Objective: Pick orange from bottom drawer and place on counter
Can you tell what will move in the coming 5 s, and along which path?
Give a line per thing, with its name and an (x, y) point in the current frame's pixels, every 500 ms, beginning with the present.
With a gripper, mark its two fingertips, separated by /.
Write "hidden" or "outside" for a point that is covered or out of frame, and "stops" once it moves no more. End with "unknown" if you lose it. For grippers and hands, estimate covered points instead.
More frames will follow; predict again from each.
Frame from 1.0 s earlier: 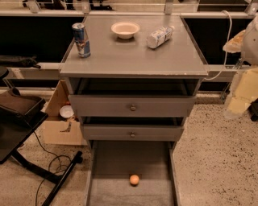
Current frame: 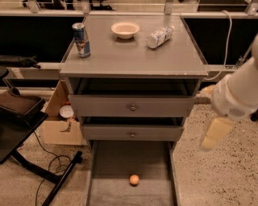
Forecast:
robot gripper with yellow fingers: (204, 150)/(200, 93) (189, 176)/(192, 123) (176, 191)/(182, 146) (166, 194)/(173, 155) (157, 192)/(164, 156) (148, 191)/(155, 157) (139, 192)/(148, 160) (131, 193)/(140, 163) (128, 194)/(137, 166) (127, 189)/(134, 169) (127, 185)/(131, 173)

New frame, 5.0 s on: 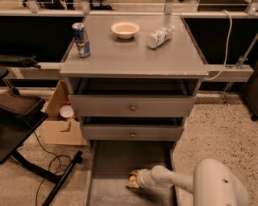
orange: (134, 179) (134, 178) (133, 173) (135, 159) (138, 138) (141, 114) (140, 86) (139, 64) (138, 60) stops
robot gripper with yellow fingers: (127, 185)/(131, 173) (127, 183)/(130, 172) (125, 179)/(128, 168) (128, 165)/(130, 154) (131, 146)/(131, 134) (133, 124)/(134, 111) (132, 95)/(133, 83) (130, 71)/(133, 61) (128, 62)/(133, 53) (127, 61)/(132, 53) (126, 61)/(134, 50)

